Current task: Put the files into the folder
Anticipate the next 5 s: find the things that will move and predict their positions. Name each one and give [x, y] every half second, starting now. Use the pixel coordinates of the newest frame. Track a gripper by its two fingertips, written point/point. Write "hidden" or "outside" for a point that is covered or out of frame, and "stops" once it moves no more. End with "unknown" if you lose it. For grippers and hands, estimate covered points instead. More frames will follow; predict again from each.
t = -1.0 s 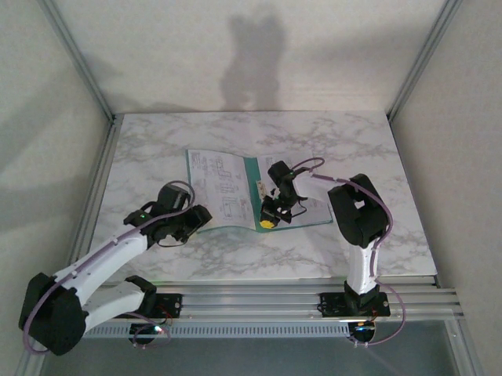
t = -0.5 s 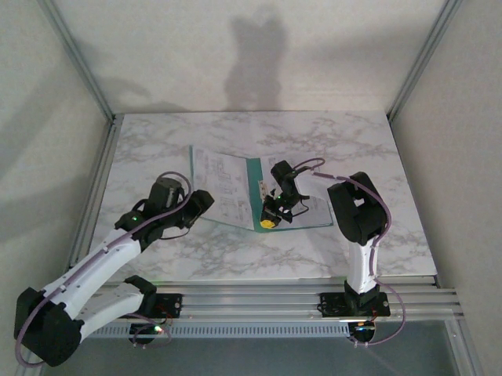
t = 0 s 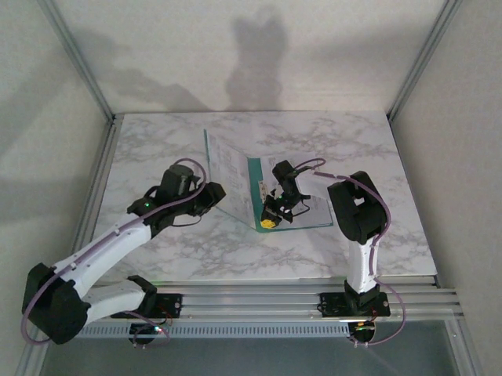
robot's left gripper: [220, 196]/[224, 193] [230, 191]/[230, 191] [208, 189]/[208, 189] [231, 172]/[241, 171] [283, 186]/[296, 185] [281, 196]/[300, 192] [201, 139]/[228, 127] [136, 186]/[163, 171] [123, 192]/[148, 178] [124, 185]/[149, 173] [125, 192]/[151, 181]
robot's right gripper: [264, 227]/[264, 227] [263, 220]/[267, 222] [302, 198]/[305, 201] [303, 208]/[303, 208] [308, 210]/[309, 210] [325, 191]/[345, 206] [354, 165]/[384, 180] [343, 205]/[371, 212] [332, 181]/[358, 185] stops

